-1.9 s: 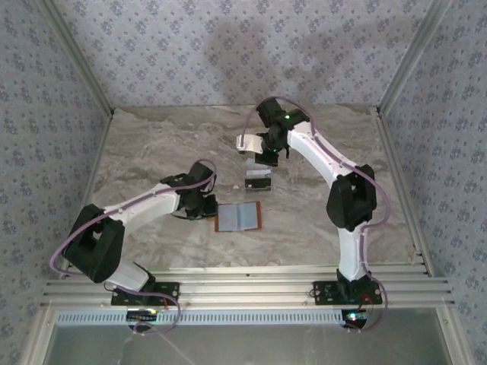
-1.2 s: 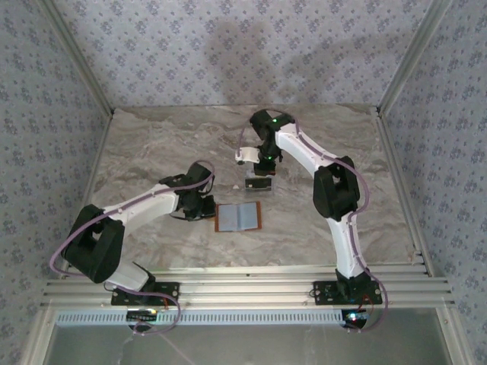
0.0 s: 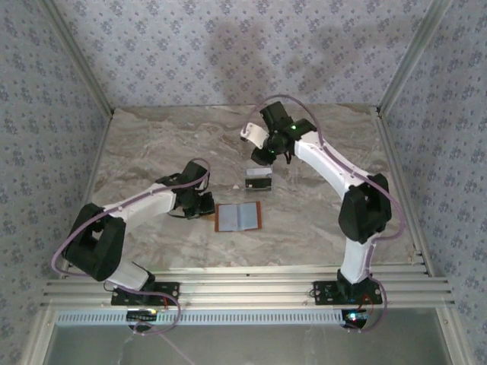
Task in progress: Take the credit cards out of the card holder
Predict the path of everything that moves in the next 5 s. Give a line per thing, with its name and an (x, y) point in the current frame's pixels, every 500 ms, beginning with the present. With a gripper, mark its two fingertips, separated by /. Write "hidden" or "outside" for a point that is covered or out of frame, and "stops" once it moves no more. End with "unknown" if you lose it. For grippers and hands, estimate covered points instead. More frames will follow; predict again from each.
robot's left gripper: (209, 212)/(212, 212) (213, 217)/(215, 216) (214, 217)/(215, 216) (214, 217)/(216, 217) (214, 217)/(215, 217) (214, 218)/(215, 217) (214, 218)/(215, 218) (213, 219)/(214, 218) (216, 214)/(217, 214) (220, 216)/(221, 216) (221, 216)/(222, 216)
robot's right gripper: (256, 158)/(259, 152) (247, 184)/(251, 185) (230, 203)/(234, 204) (224, 214)/(228, 215) (225, 216)/(230, 217) (228, 215)/(240, 216) (240, 215)/(255, 216) (252, 217)/(264, 217) (254, 212)/(265, 212) (241, 211)/(245, 212) (236, 213)/(239, 214)

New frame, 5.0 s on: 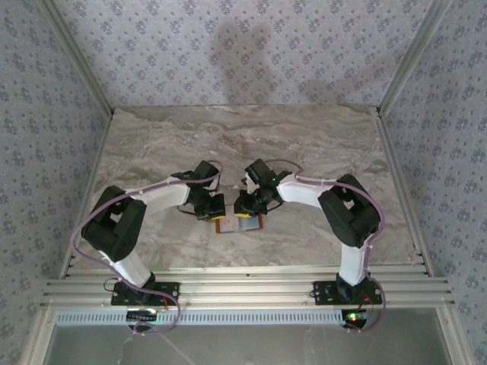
pink patterned credit card: (229, 218) (229, 218) (229, 218) (230, 218) (234, 218) (236, 218) (236, 218) (237, 218) (238, 217) (239, 216) (250, 211)
robot's right gripper: (236, 214)/(239, 214) (236, 214)/(238, 215) (234, 214)/(238, 215) (233, 214)/(238, 216) (238, 215)/(244, 217) (239, 212)/(245, 214) (240, 215)/(246, 216) (238, 215)/(247, 217) (239, 216)/(245, 217) (242, 214)/(244, 215) (251, 207)/(251, 207)

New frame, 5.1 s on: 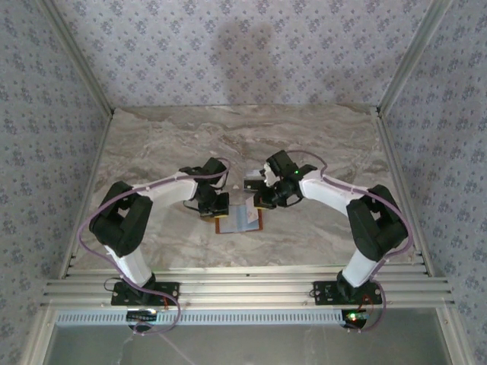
pink patterned credit card: (254, 209) (259, 178) (259, 164) (257, 164) (257, 165) (257, 165) (257, 165) (257, 165) hidden hidden hidden
robot's left gripper: (224, 215)/(225, 215) (221, 209)/(223, 209) (212, 213)/(215, 213) (208, 214)/(210, 213) (206, 215)/(209, 214) (206, 215)/(209, 214) (209, 215)/(211, 214) (210, 216)/(211, 216) (210, 220)/(211, 219) stops
robot's right gripper: (255, 206)/(255, 206) (262, 176)/(262, 176) (262, 161)/(262, 161) (259, 162)/(259, 162) (257, 168)/(257, 165) (256, 156)/(256, 149) (254, 153)/(258, 146) (247, 181)/(248, 181) (225, 210)/(229, 211) (218, 219)/(223, 220) (223, 218)/(231, 219)

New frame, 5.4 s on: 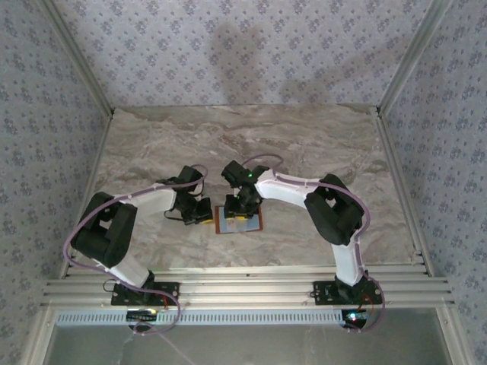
robot's left gripper: (209, 220)/(210, 220) (209, 220)/(210, 220) (208, 219)/(208, 218) (218, 217)/(219, 217) stops
robot's right gripper: (230, 218)/(239, 218) (244, 217)/(255, 216) (261, 212)/(272, 211) (242, 208)/(249, 209) (232, 212)/(238, 213) (232, 214)/(238, 215) (230, 214)/(236, 216) (233, 215)/(235, 215) stops

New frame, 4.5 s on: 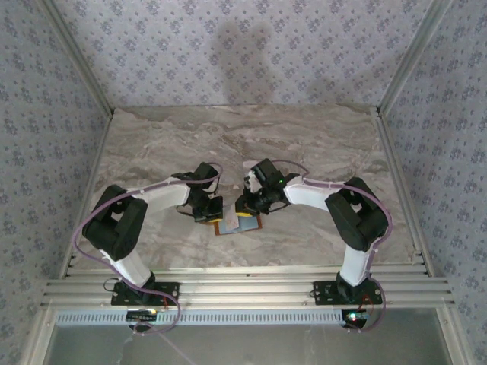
pink patterned credit card: (231, 217) (230, 217) (251, 201) (276, 182) (279, 174) (267, 169) (258, 166) stops
robot's left gripper: (219, 219)/(220, 219) (219, 219)/(220, 219) (219, 218)/(220, 218) (217, 213)/(219, 213) (212, 209)/(215, 208) (200, 214)/(203, 214) (195, 217)/(198, 216) stops
robot's right gripper: (236, 213)/(238, 213) (235, 216)/(235, 216) (253, 205)/(253, 205) (287, 184)/(287, 184) (281, 159)/(281, 159) (262, 157)/(262, 157) (262, 163)/(262, 163) (256, 161)/(256, 161) (259, 167)/(259, 167) (262, 169)/(262, 169) (261, 167)/(260, 160)

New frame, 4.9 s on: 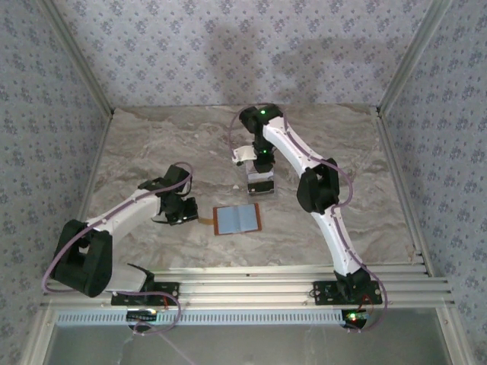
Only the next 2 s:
robot's left gripper: (192, 218)/(195, 217) (192, 219)/(194, 218) (192, 218)/(196, 217) (189, 216)/(202, 212) (151, 192)/(178, 186)
robot's right gripper: (263, 171)/(262, 166) (261, 159)/(259, 148) (259, 158)/(264, 144) (269, 181)/(287, 172) (312, 180)/(338, 176)

